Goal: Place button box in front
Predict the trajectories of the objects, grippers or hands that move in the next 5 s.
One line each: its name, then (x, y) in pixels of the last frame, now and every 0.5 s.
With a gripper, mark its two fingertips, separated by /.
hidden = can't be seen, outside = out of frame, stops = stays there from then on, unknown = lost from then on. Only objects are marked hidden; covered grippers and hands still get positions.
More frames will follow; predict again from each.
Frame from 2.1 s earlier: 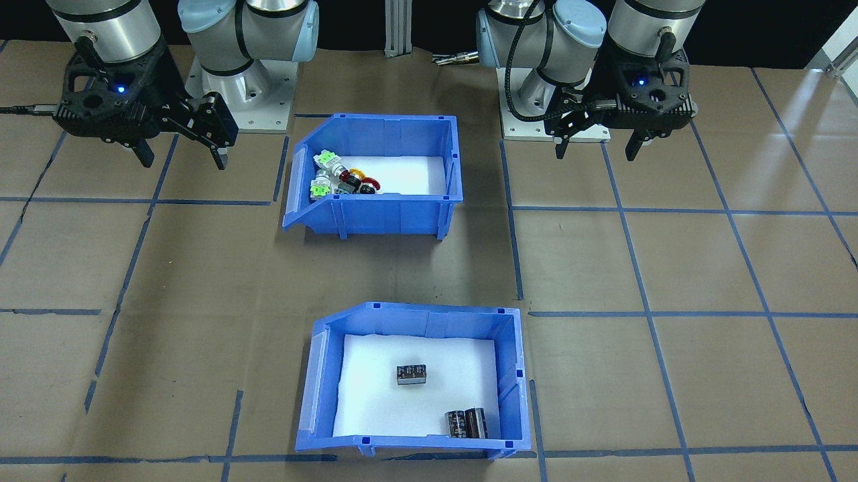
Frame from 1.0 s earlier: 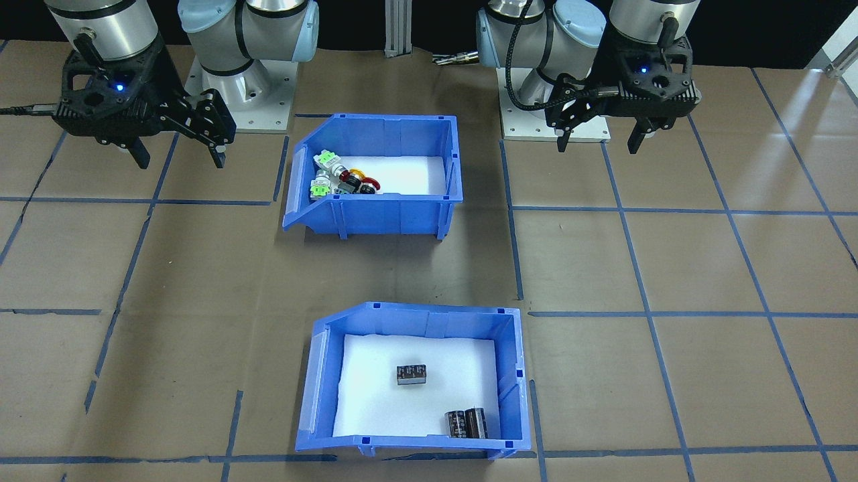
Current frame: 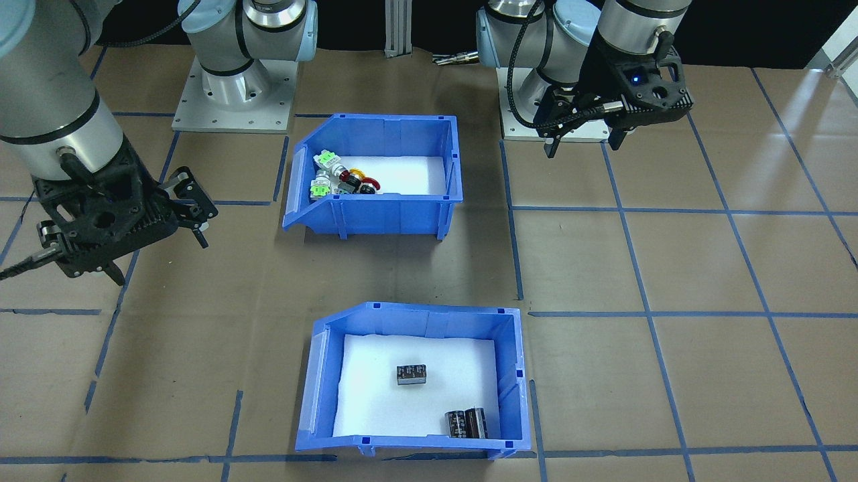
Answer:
blue bin with push buttons: (375, 175) (375, 175) (375, 175) (375, 175) (375, 175) (375, 175) (375, 176) (374, 180) (373, 184) (390, 194) (429, 213)
blue bin with black capacitors: (414, 379) (414, 379) (414, 379) (414, 379) (414, 379) (414, 379) (406, 380) (365, 388) (324, 395) (253, 383) (146, 349)
robot's left gripper: (612, 146)/(552, 153) (564, 115)/(523, 135) (497, 81)/(477, 113) (450, 69)/(440, 107) (416, 94)/(411, 131) (406, 109)/(402, 143) (405, 115)/(401, 149) (400, 130)/(397, 158) (398, 145)/(397, 150) (395, 147)/(395, 147) (445, 160)/(445, 160)
robot's right gripper: (201, 243)/(125, 276) (223, 294)/(156, 348) (307, 329)/(265, 394) (411, 295)/(400, 356) (432, 281)/(433, 334) (440, 290)/(442, 339) (441, 312)/(441, 324) (439, 318)/(439, 321) (398, 327)/(398, 329) (279, 333)/(278, 335) (147, 300)/(146, 302)

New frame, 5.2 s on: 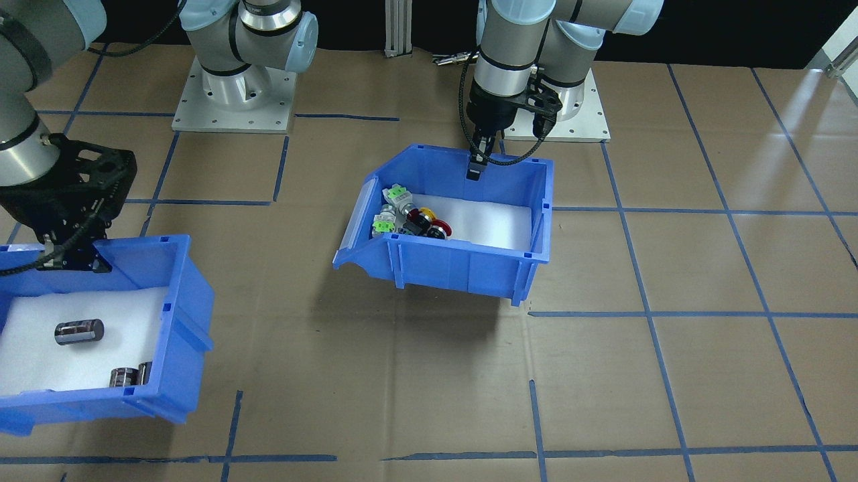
blue bin with push buttons: (448, 222) (440, 306) (414, 367) (386, 405) stops
blue bin with black capacitors: (94, 332) (105, 268) (125, 221) (153, 193) (182, 188) (211, 183) (231, 185) (264, 192) (304, 201) (324, 208) (342, 214)
robot's left gripper: (471, 176)/(471, 176) (475, 242)/(475, 242) (436, 317)/(436, 319) (404, 333)/(403, 360) (403, 320)/(403, 376) (450, 301)/(439, 357) (544, 231)/(505, 274) (593, 145)/(528, 156) (591, 121)/(527, 115) (589, 116)/(528, 110) (589, 114)/(527, 107)
robot's right gripper: (112, 270)/(111, 272) (116, 209)/(115, 211) (153, 163)/(152, 165) (176, 140)/(175, 141) (194, 137)/(193, 139) (227, 135)/(227, 137) (251, 137)/(251, 139) (284, 146)/(284, 148) (327, 155)/(327, 156) (347, 164)/(347, 165) (366, 171)/(366, 172)

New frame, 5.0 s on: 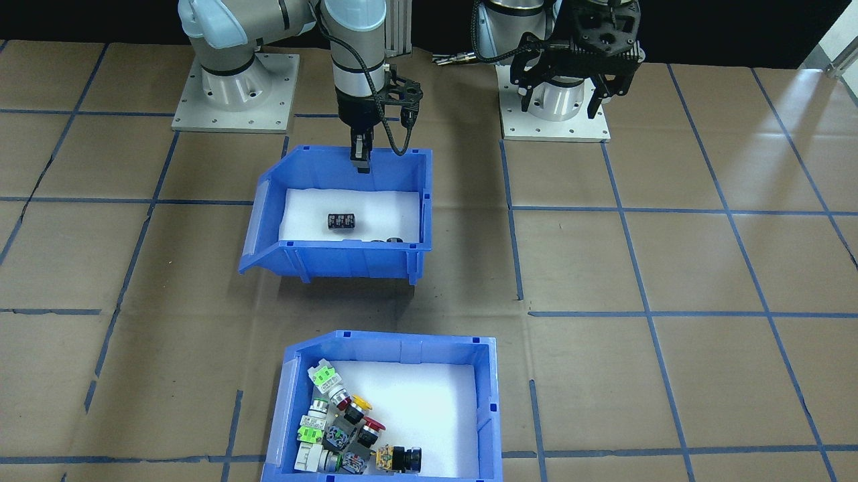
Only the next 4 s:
robot's left gripper: (589, 114)/(528, 107) (590, 117)/(529, 108) (590, 114)/(529, 105) (589, 113)/(528, 104) (589, 115)/(529, 107) (589, 116)/(529, 108) (600, 120)/(540, 113) (622, 137)/(563, 134) (622, 147)/(564, 143)
robot's right gripper: (365, 170)/(365, 171) (374, 174)/(374, 175) (377, 157)/(376, 176) (382, 145)/(378, 178) (373, 138)/(365, 170) (326, 126)/(300, 159) (246, 122)/(190, 152) (202, 164)/(130, 170) (218, 200)/(150, 194)

